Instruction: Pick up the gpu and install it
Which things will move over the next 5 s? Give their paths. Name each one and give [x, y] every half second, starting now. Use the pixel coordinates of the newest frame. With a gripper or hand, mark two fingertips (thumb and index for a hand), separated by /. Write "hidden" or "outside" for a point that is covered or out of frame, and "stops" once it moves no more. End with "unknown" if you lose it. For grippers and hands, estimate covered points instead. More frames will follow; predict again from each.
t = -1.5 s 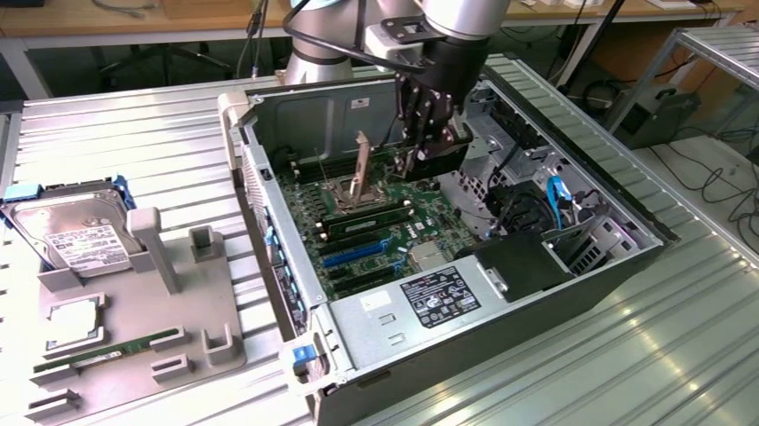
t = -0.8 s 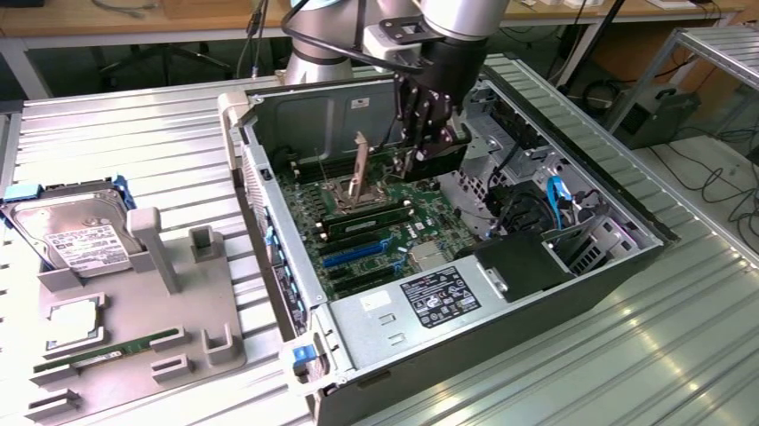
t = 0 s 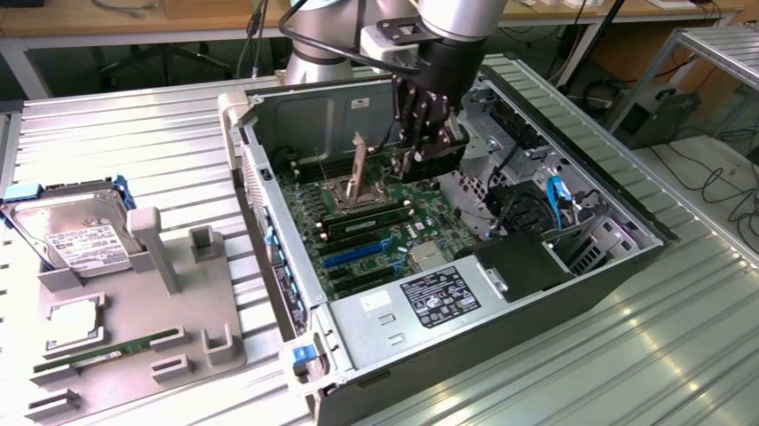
black graphics card: [408, 163] [406, 164] [403, 165] [401, 165] [399, 166] [396, 168] [398, 171] [399, 174] [400, 177] [402, 180] [403, 183]
gripper: [406, 159]/[413, 168] [405, 159]/[412, 169] [404, 160]/[410, 169] [402, 160]/[408, 170] [398, 161]/[405, 171] [397, 162]/[403, 172] [397, 164]/[404, 173] [399, 167]/[406, 176] [401, 171]/[408, 181] stops

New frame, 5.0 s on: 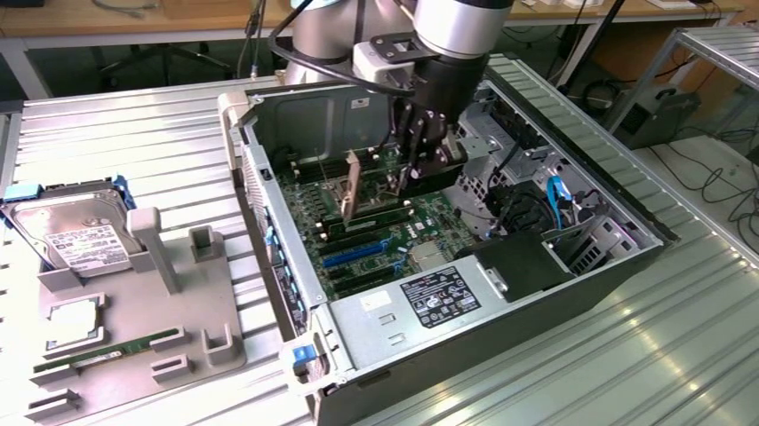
black graphics card: [403, 183] [398, 189] [393, 194] [388, 200] [383, 205] [379, 208] [376, 210] [372, 211] [370, 213] stops
gripper: [403, 175]/[409, 184] [408, 187]/[415, 197] [393, 197]/[400, 208] [387, 197]/[394, 207] [383, 197]/[390, 207] [380, 197]/[386, 207] [376, 198]/[382, 209] [373, 200]/[378, 211] [370, 202]/[376, 213] stops

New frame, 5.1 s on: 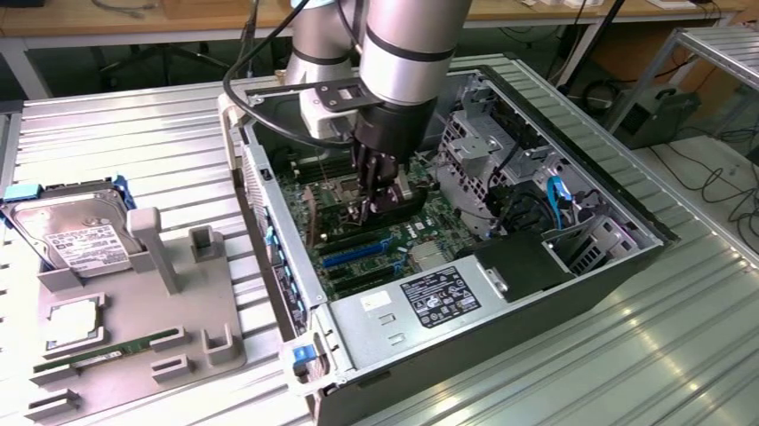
black graphics card: [364, 217] [363, 217] [361, 218] [360, 219] [359, 220] [358, 221] [357, 222] [356, 224] [355, 226] stops
gripper: [366, 206]/[371, 216] [363, 207]/[369, 218] [362, 208]/[368, 218] [362, 208]/[368, 218] [361, 209]/[367, 219] [358, 211]/[364, 221] [358, 213]/[363, 223] [357, 216]/[363, 227] [357, 218]/[363, 229] [356, 221]/[361, 231] [354, 223]/[359, 234]

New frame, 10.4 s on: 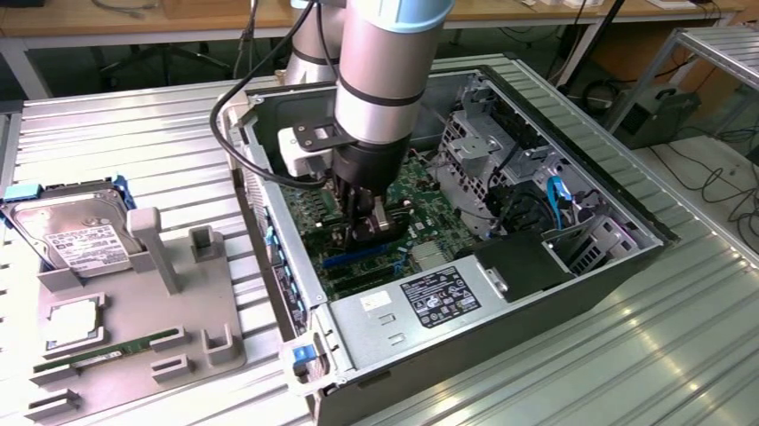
human hand: outside outside outside outside [751, 369]/[748, 351] [750, 373]/[748, 356] outside outside [732, 312]/[752, 286] [738, 316]/[753, 295] [745, 320]/[754, 303]

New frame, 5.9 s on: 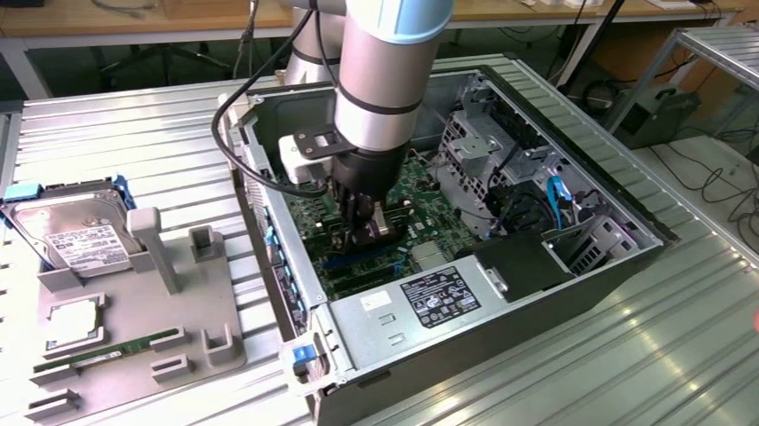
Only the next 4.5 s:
gripper: [349, 235]/[355, 246] [349, 236]/[354, 246] [349, 237]/[354, 248] [349, 238]/[354, 248] [349, 238]/[354, 248] [347, 233]/[356, 252] [346, 231]/[357, 253] [347, 227]/[358, 249] [348, 221]/[359, 243] [349, 216]/[360, 238]

